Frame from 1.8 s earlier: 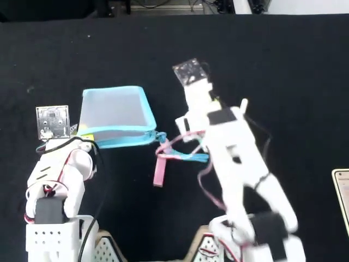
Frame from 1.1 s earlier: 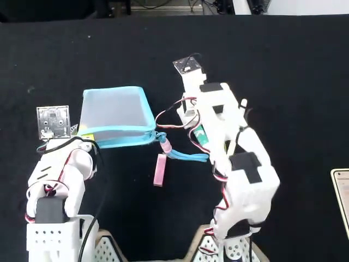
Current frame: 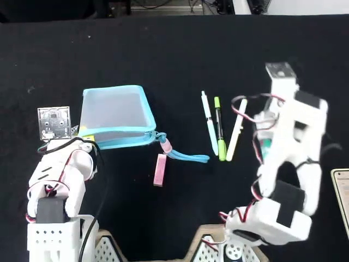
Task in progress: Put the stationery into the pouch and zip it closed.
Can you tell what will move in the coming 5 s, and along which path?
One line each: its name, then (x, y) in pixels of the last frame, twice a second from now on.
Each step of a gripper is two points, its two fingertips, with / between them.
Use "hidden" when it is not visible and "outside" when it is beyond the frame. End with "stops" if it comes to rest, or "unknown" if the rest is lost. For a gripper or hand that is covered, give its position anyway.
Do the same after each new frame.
green and white glue stick: (266, 146) hidden hidden hidden hidden hidden (209, 141) (180, 141) (143, 141) (121, 140) (122, 137)
right gripper: (262, 134)/(274, 136) (274, 149)/(286, 152) (283, 160)/(296, 165) (280, 161)/(299, 168) (284, 159)/(296, 164) (272, 151)/(287, 156) (206, 142)/(225, 134) (165, 140)/(181, 128) (130, 141)/(142, 127) (109, 141)/(119, 126) (111, 140)/(121, 126)

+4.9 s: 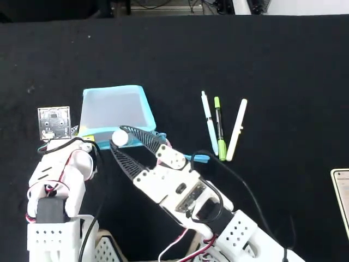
mesh pouch with blue trim: (116, 117) (114, 115) (111, 109) (112, 113) (114, 116) (115, 116) (115, 118) (115, 117) stops
green and white glue stick: (122, 138) (123, 132) (124, 127) (120, 123) (115, 119) (116, 122) (125, 135) (114, 129) (117, 128) hidden hidden
left gripper: (84, 133)/(80, 127) (82, 128)/(78, 122) (77, 121)/(73, 116) (79, 120)/(74, 116) (83, 120)/(78, 117) stops
right gripper: (110, 141)/(121, 127) (112, 135)/(123, 121) (113, 130)/(125, 116) (106, 124)/(117, 110) (98, 118)/(109, 104) (102, 123)/(113, 109) (119, 141)/(129, 128) (109, 136)/(120, 122) (110, 144)/(123, 121) (151, 113)/(186, 92) (191, 109)/(227, 100)

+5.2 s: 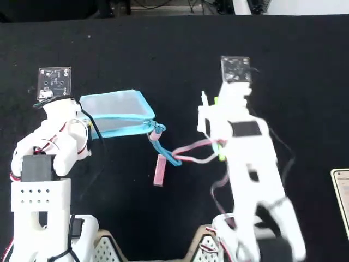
mesh pouch with blue trim: (115, 114) (112, 114) (108, 113) stops
pink eraser: (160, 170) (160, 170) (160, 170) (160, 170) (161, 171) (161, 171) (165, 170) (172, 167) (174, 166) (174, 166) hidden
left gripper: (84, 121)/(80, 117) (81, 120)/(76, 116) (77, 120)/(73, 116) stops
right gripper: (207, 112)/(240, 108) (186, 130)/(214, 127) (166, 148)/(188, 145) (154, 160)/(172, 158) (157, 162)/(171, 161) (157, 161)/(169, 163) (158, 157)/(168, 158) (182, 143)/(196, 141) (169, 152)/(185, 147) (166, 157)/(179, 152) (191, 157)/(203, 155)

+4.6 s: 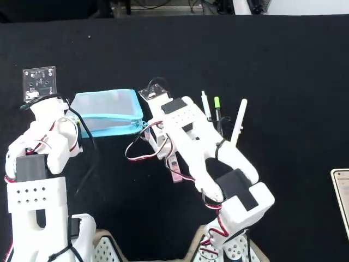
pink eraser: (174, 166) hidden hidden hidden hidden hidden hidden (266, 175) stops
right gripper: (166, 157)/(178, 153) (197, 157)/(209, 155) (228, 156)/(239, 157) (259, 156)/(269, 158) (261, 158)/(272, 161) (263, 161)/(274, 164) (266, 164)/(277, 166) (263, 162)/(279, 166) (261, 159)/(278, 163) (260, 160)/(276, 164) (260, 163)/(273, 165)

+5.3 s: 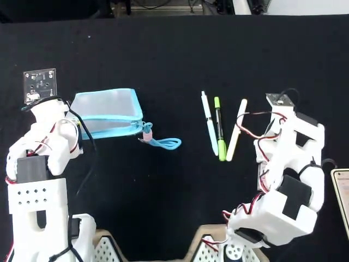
green and white glue stick: hidden hidden hidden hidden hidden (99, 97) (98, 95) (96, 93) (90, 92) stops
pink eraser: (264, 175) (263, 177) (262, 179) (257, 163) (194, 140) (130, 118) (112, 111) (110, 112) (115, 123) (122, 134) (118, 143)
right gripper: (260, 164)/(272, 166) (260, 165)/(271, 167) (260, 166)/(271, 168) (253, 151)/(265, 152) (187, 134)/(199, 130) (122, 117)/(133, 108) (103, 112)/(114, 102) (102, 114)/(112, 103) (107, 126)/(116, 115) (115, 138)/(124, 126) (112, 148)/(121, 136)

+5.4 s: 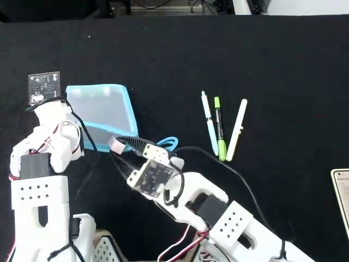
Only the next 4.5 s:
pink eraser: (117, 144) (113, 141) (108, 139) (106, 130) (107, 112) (108, 97) stops
right gripper: (110, 150)/(118, 138) (108, 148)/(117, 136) (106, 147)/(116, 134) (111, 146)/(122, 130) (126, 146)/(140, 125) (155, 141)/(175, 119) (209, 115)/(233, 109) (203, 107)/(221, 103) (201, 104)/(216, 100) (200, 101)/(211, 98)

